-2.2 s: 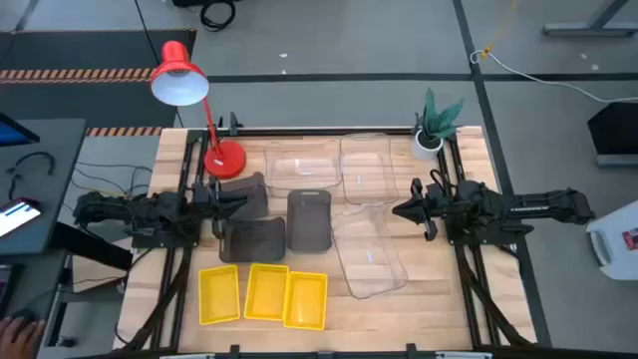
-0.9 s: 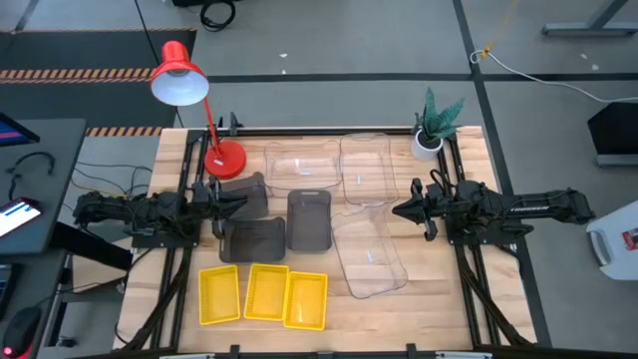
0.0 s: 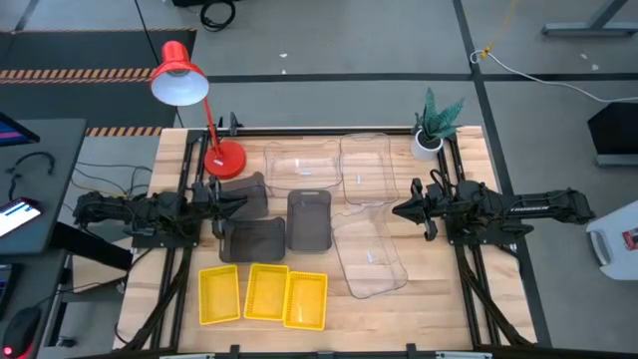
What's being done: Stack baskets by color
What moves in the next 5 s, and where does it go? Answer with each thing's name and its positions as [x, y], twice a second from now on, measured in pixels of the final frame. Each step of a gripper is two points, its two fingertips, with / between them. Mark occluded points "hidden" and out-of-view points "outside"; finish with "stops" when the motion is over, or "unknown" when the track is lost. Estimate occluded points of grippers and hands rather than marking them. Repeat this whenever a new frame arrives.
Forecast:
robot's right gripper: [392, 211]/[392, 209] [392, 211]/[392, 209] [404, 189]/[403, 187] [390, 204]/[390, 203] [377, 221]/[376, 217] [370, 240]/[369, 229] [366, 266]/[363, 253] [362, 279]/[359, 264] [371, 287]/[367, 271] [377, 304]/[374, 289] [382, 302]/[379, 288]

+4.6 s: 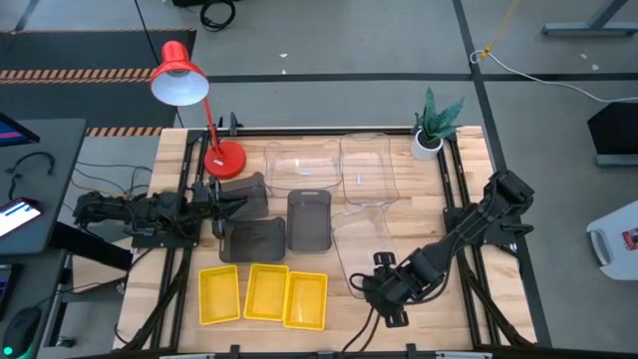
clear plastic basket: [369, 251] [368, 250] [372, 248] [377, 245] [375, 210] [373, 176] [372, 154] [371, 153] [372, 160] [373, 168] [373, 170]
robot's right gripper: [378, 304]/[376, 289] [382, 302]/[380, 288] [382, 297]/[382, 296] [389, 294]/[389, 294] [386, 267]/[386, 267] [381, 227]/[381, 227] [383, 196]/[383, 195] [376, 194]/[376, 193] [378, 205]/[378, 202] [379, 206]/[379, 196] [353, 195]/[352, 186]

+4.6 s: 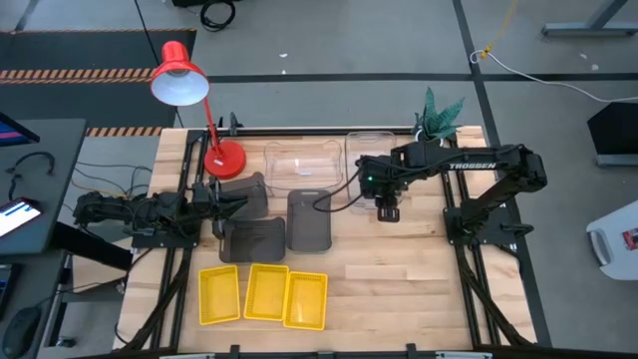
clear plastic basket: [303, 166] [303, 166] [303, 166] [303, 166] [303, 166] [303, 166] [301, 165] [302, 160] [299, 148] [300, 135] [321, 120]
robot's right gripper: [376, 205]/[376, 195] [344, 191]/[342, 182] [330, 182]/[328, 174] [332, 180]/[328, 172] [333, 190]/[328, 182] [336, 188]/[332, 181] [336, 188]/[334, 185] [336, 186]/[336, 185] [332, 178]/[332, 178] [329, 169]/[329, 168] [341, 165]/[341, 165]

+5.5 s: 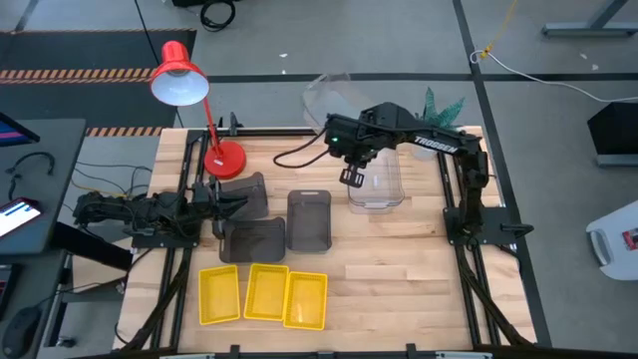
clear plastic basket: [341, 115] [349, 115] [360, 126] [371, 138] [378, 150] [382, 162] [383, 171] [379, 176] stops
robot's right gripper: [351, 160]/[351, 160] [353, 160]/[354, 160] [357, 172]/[357, 172] [356, 188]/[356, 188] [359, 192]/[360, 192] [354, 201]/[354, 201] [354, 203]/[355, 202] [351, 201]/[358, 197] [342, 193]/[350, 186] [335, 192]/[344, 182] [334, 190]/[341, 179]

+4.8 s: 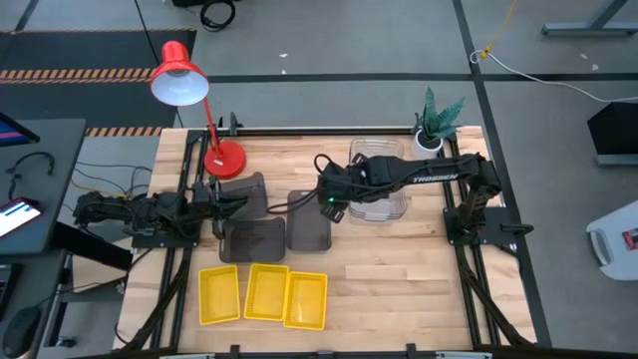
robot's left gripper: [248, 198]/[248, 200] [248, 198]/[248, 200] [248, 198]/[248, 200] [247, 203]/[247, 204] [249, 220]/[249, 223] [249, 230]/[249, 237] [231, 231]/[233, 238] [229, 212]/[232, 220] [245, 206]/[247, 214] [248, 209]/[250, 217] [248, 211]/[249, 215]
robot's right gripper: [332, 193]/[340, 182] [333, 191]/[339, 180] [326, 201]/[331, 190] [327, 210]/[332, 198] [327, 210]/[332, 198] [327, 211]/[332, 199] [327, 211]/[332, 199] [327, 212]/[331, 200] [327, 214]/[331, 202] [327, 220]/[331, 207] [327, 220]/[331, 207]

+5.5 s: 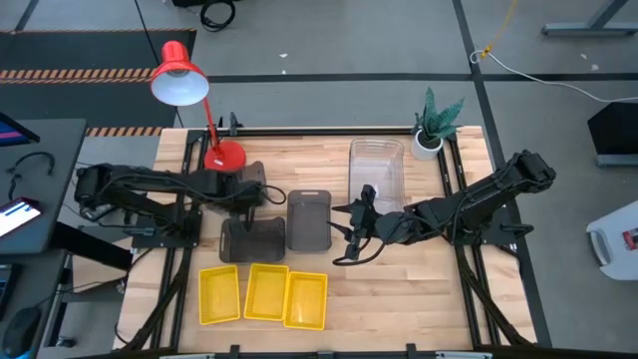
gray plastic basket: [233, 189] [243, 194] [246, 221] [247, 233] [250, 238] stops
gray plastic basket: [309, 220] [309, 220] [309, 220] [309, 220] [309, 220] [309, 220] [309, 220] [309, 217] [307, 208] [306, 200] [305, 194]
robot's left gripper: [248, 205]/[248, 206] [256, 216]/[256, 216] [254, 251]/[254, 252] [254, 256]/[254, 256] [256, 252]/[256, 262] [281, 234]/[281, 246] [306, 244]/[306, 253] [311, 245]/[311, 254] [308, 250]/[308, 251] [317, 236]/[317, 236] [300, 224]/[300, 224]
robot's right gripper: [327, 222]/[331, 209] [328, 221]/[332, 209] [328, 221]/[332, 208] [328, 221]/[332, 208] [328, 221]/[332, 208] [327, 221]/[332, 209] [336, 226]/[340, 213] [343, 225]/[348, 213] [344, 227]/[349, 215] [349, 222]/[353, 209] [350, 211]/[354, 199]

